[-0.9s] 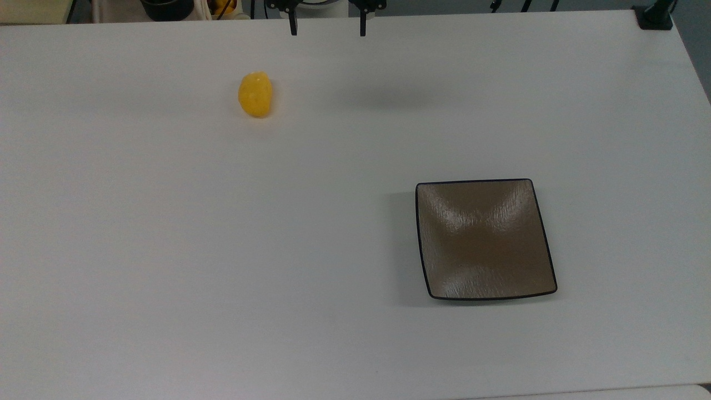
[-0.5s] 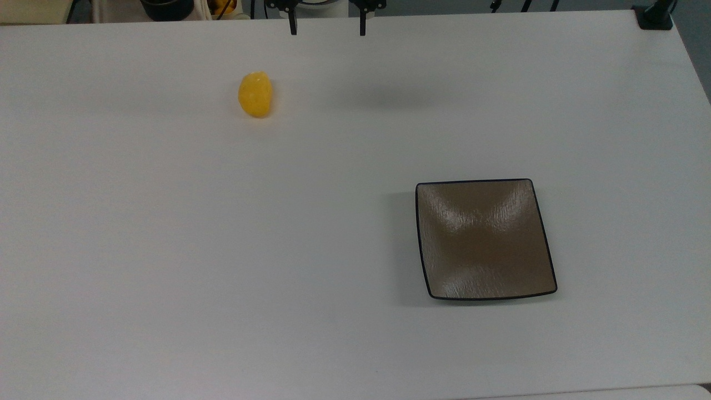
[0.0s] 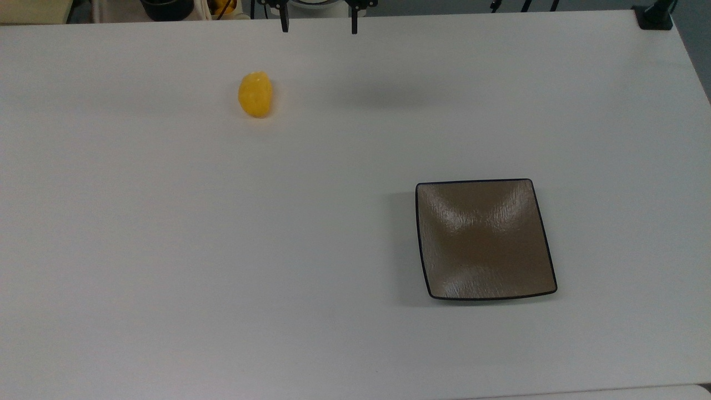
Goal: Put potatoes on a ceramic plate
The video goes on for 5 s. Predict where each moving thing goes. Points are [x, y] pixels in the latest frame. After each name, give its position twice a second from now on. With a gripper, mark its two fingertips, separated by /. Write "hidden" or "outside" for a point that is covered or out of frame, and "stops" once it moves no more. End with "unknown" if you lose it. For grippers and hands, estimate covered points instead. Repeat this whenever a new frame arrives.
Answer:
yellow potato: [256, 94] [256, 94] [256, 94] [256, 94] [256, 94] [256, 94] [256, 94] [256, 94] [254, 96] [244, 92] [239, 73]
gripper: [289, 28]/[351, 30] [276, 13]/[337, 16] [263, 20]/[317, 20] [253, 25]/[303, 24] [245, 50]/[292, 50] [232, 74]/[278, 76] [230, 89]/[274, 91] [231, 96]/[275, 97] [238, 98]/[271, 99] [229, 98]/[259, 100] [222, 74]/[257, 76]

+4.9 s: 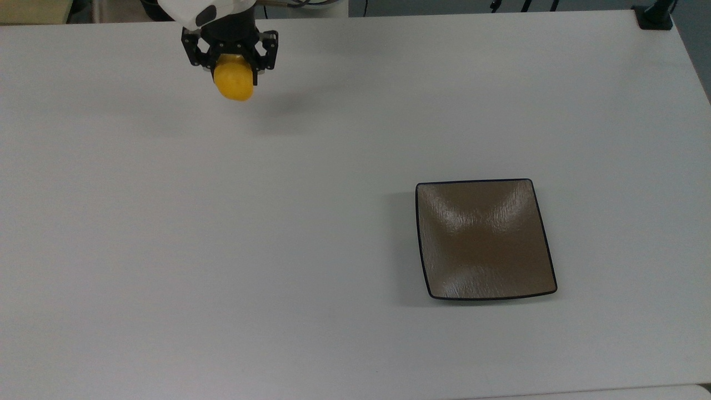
yellow potato: [233, 76] [280, 55] [344, 71] [425, 130] [478, 194] [488, 221] [487, 236] [486, 243] stops
gripper: [219, 78]/[254, 80] [259, 53]/[298, 51] [315, 70]/[355, 67] [406, 142]/[446, 139] [457, 206]/[494, 200] [470, 236]/[504, 229] [469, 243]/[504, 236] [462, 242]/[514, 231] [425, 152]/[484, 147] [333, 8]/[397, 13] outside

